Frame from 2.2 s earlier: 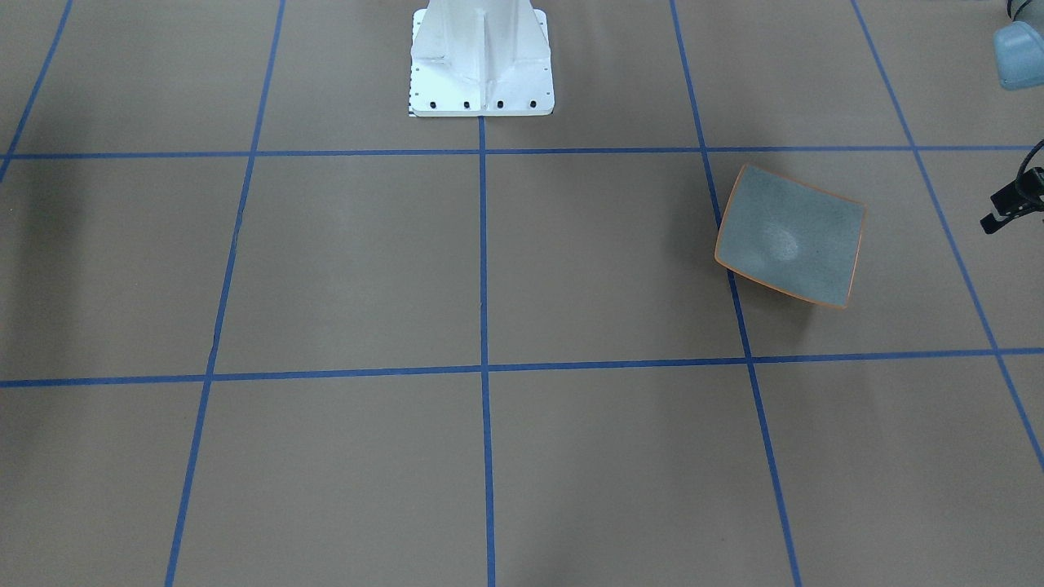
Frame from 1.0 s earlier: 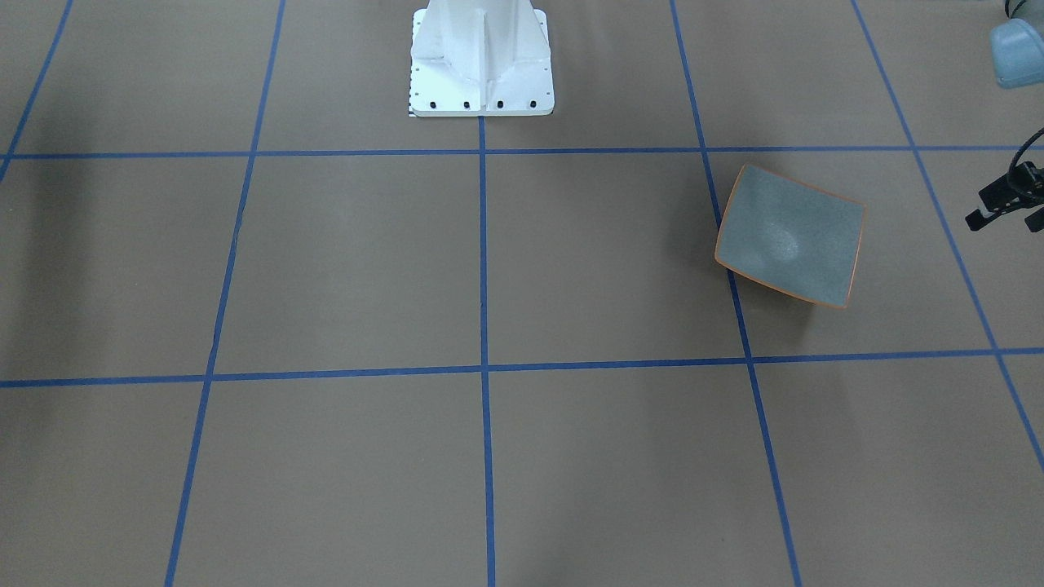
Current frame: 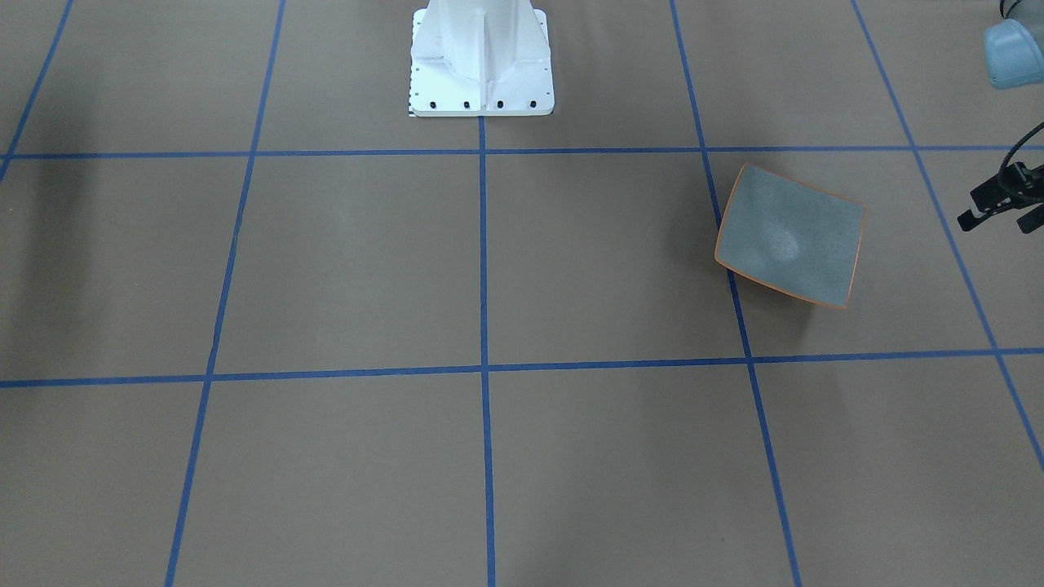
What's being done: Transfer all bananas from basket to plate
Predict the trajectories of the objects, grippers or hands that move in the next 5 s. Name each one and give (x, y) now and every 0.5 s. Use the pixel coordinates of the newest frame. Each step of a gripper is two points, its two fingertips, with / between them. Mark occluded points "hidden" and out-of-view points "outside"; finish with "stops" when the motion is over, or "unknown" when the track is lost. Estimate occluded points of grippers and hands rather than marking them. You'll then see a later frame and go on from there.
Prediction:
robot's left gripper: (1017, 230)/(961, 227) (1004, 230)/(949, 226) (994, 223)/(938, 219) (983, 217)/(927, 213) (982, 214)/(926, 210) (982, 213)/(926, 209) (980, 211)/(924, 206) (981, 211)/(925, 205) (981, 210)/(924, 204) (981, 210)/(924, 205) (977, 217)/(920, 212)

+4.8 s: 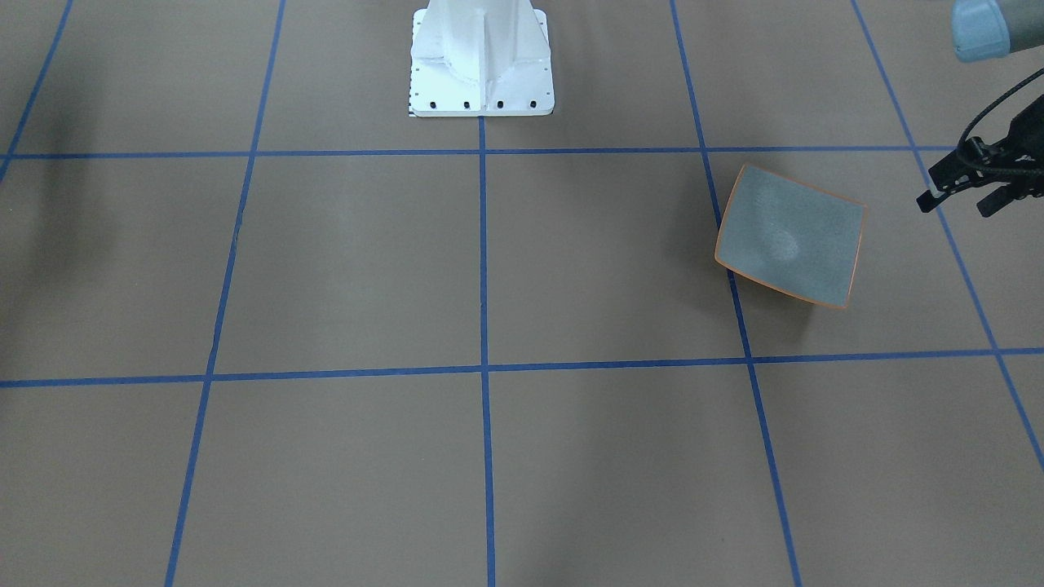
yellow banana with dark tip: hidden hidden hidden (202, 287) (327, 271) (457, 254) (503, 249) (515, 248) (522, 246) (526, 242) (545, 238)
robot's left gripper: (979, 213)/(923, 208) (945, 244)/(889, 241) (874, 294)/(818, 288) (789, 322)/(738, 312) (699, 297)/(651, 280) (627, 268)/(579, 244) (587, 257)/(540, 232) (573, 254)/(526, 229) (557, 250)/(512, 227) (538, 245)/(513, 232) (532, 240)/(512, 229)
robot's right gripper: outside outside (79, 259)/(43, 270) (271, 231)/(239, 246) (401, 208)/(371, 222) (489, 203)/(460, 217) (519, 206)/(490, 220) (532, 205)/(503, 220) (540, 200)/(511, 215) stops

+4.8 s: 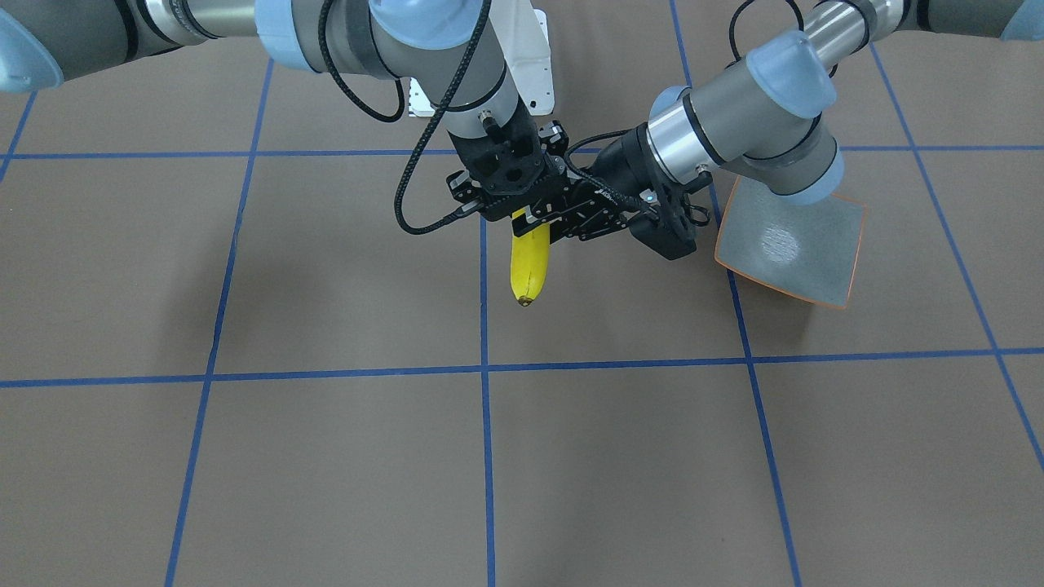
yellow banana with dark tip: (528, 240) (584, 233) (639, 226) (719, 231) (795, 238) (797, 240) (799, 242) (796, 244) (792, 246) stops
robot's left gripper: (533, 242)/(514, 231) (536, 239)/(516, 229) (616, 237)/(600, 228) (759, 248)/(745, 240) (800, 252)/(787, 246) (806, 248)/(793, 243) (810, 246)/(796, 241) (831, 245)/(802, 233) (838, 247)/(809, 234) (840, 268)/(811, 255) (834, 283)/(804, 272)
robot's right gripper: (543, 198)/(513, 213) (517, 171)/(457, 205) (421, 184)/(358, 214) (379, 208)/(314, 232) (305, 245)/(236, 258) (266, 263)/(195, 271) (263, 265)/(192, 272) (248, 272)/(177, 278) (198, 284)/(125, 285) (46, 291)/outside outside

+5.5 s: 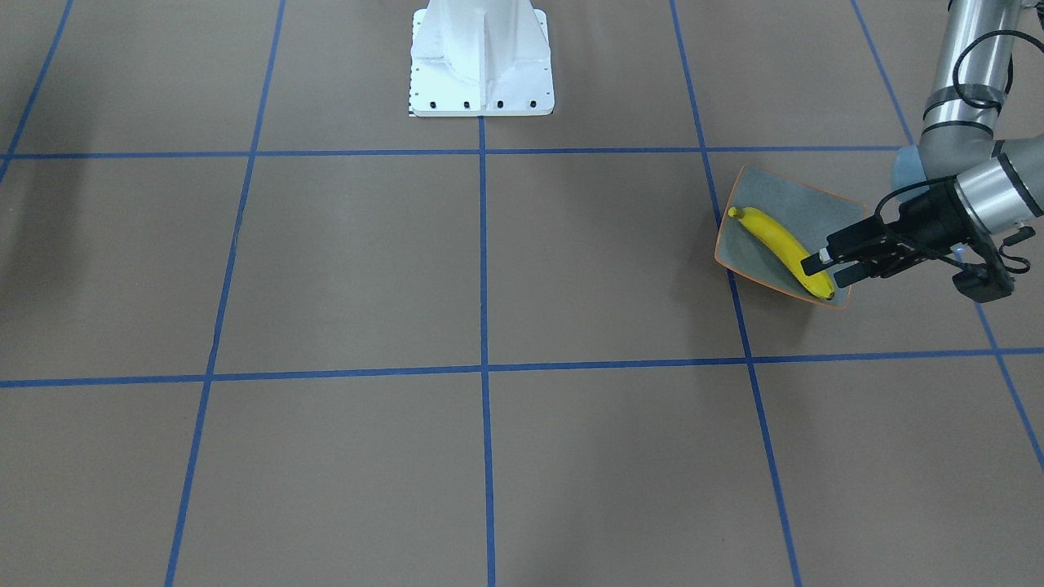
bright yellow banana: hidden hidden hidden hidden hidden hidden hidden hidden (34, 268) (155, 269) (276, 270)
robot's left gripper: (833, 283)/(803, 271) (832, 282)/(802, 270) (832, 279)/(801, 266) (832, 276)/(801, 262) (832, 272)/(801, 256) (829, 267)/(799, 252) (828, 268)/(799, 254) (823, 273)/(793, 260) (794, 295)/(760, 286) (707, 302)/(666, 289) (613, 267)/(568, 238)
robot's right gripper: outside outside outside outside outside outside outside outside (38, 290)/(5, 288) (218, 279)/(191, 280) (309, 258)/(282, 263)

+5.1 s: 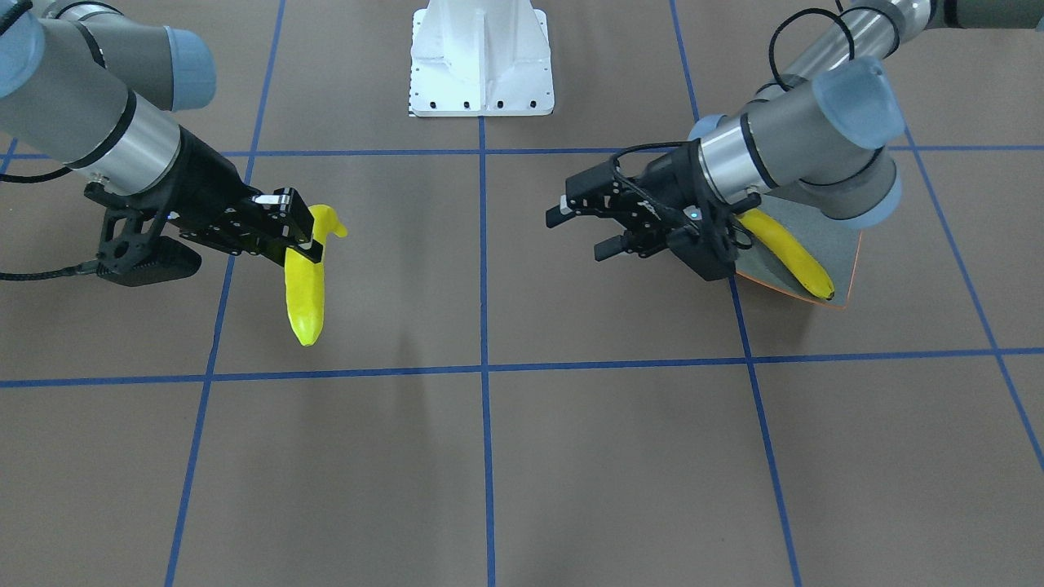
bright yellow banana: (307, 271) (341, 255) (375, 239) (396, 227) (404, 218) (413, 209) (416, 205) (419, 202) (451, 201) (575, 211) (698, 221)
robot's left gripper: (587, 252)/(542, 219) (499, 210)/(455, 162) (468, 190)/(428, 137) (451, 185)/(412, 130) (435, 181)/(394, 125) (429, 184)/(389, 131) (423, 184)/(386, 135) (410, 175)/(393, 153) (428, 173)/(411, 151) (551, 185)/(537, 169) (690, 205)/(675, 197)
robot's right gripper: (327, 255)/(299, 260) (365, 243)/(338, 248) (396, 224)/(369, 229) (408, 215)/(381, 220) (418, 205)/(392, 211) (423, 195)/(396, 200) (429, 187)/(403, 193) (430, 184)/(402, 191) (425, 171)/(366, 192) (368, 201)/(309, 218) (346, 231)/(286, 243)

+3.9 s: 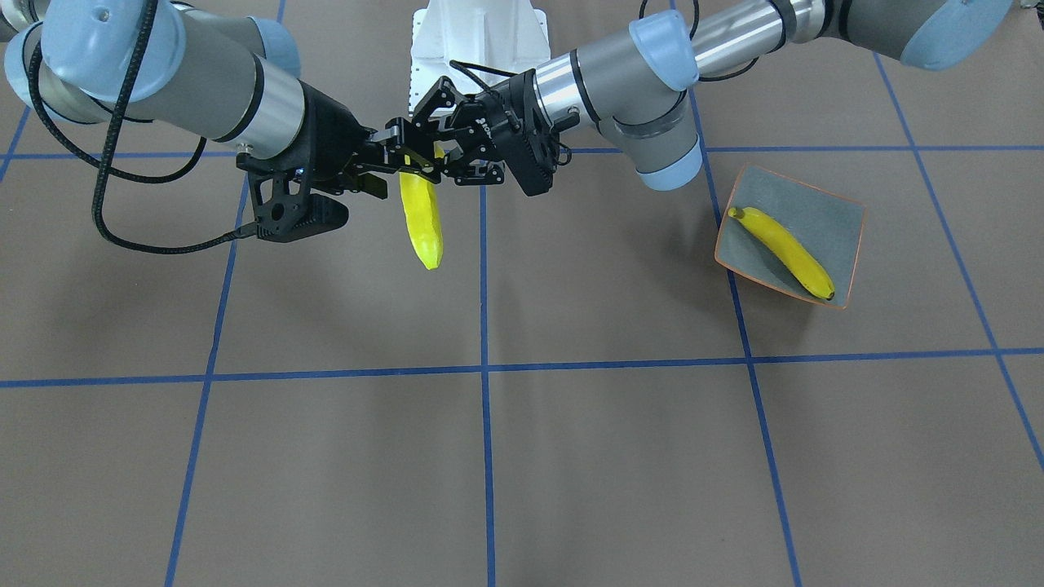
bright yellow banana: (421, 199) (544, 209) (668, 219) (752, 215) (795, 202) (813, 209) (832, 217) (828, 227) (811, 238) stops
robot's left gripper: (414, 173)/(397, 151) (517, 177)/(502, 158) (659, 202)/(644, 192) (749, 202)/(733, 201) (782, 193)/(765, 197) (815, 199)/(796, 204) (816, 207)/(797, 213) (819, 204)/(780, 216) (811, 205)/(764, 216) (795, 215)/(746, 222) (764, 225)/(712, 226)
robot's right gripper: (434, 173)/(378, 192) (381, 189)/(322, 207) (349, 226)/(290, 239) (333, 245)/(273, 254) (325, 254)/(266, 262) (319, 264)/(260, 269) (315, 264)/(256, 269) (316, 258)/(256, 264) (304, 260)/(245, 264) (263, 275)/(205, 276) (149, 303)/(93, 297)

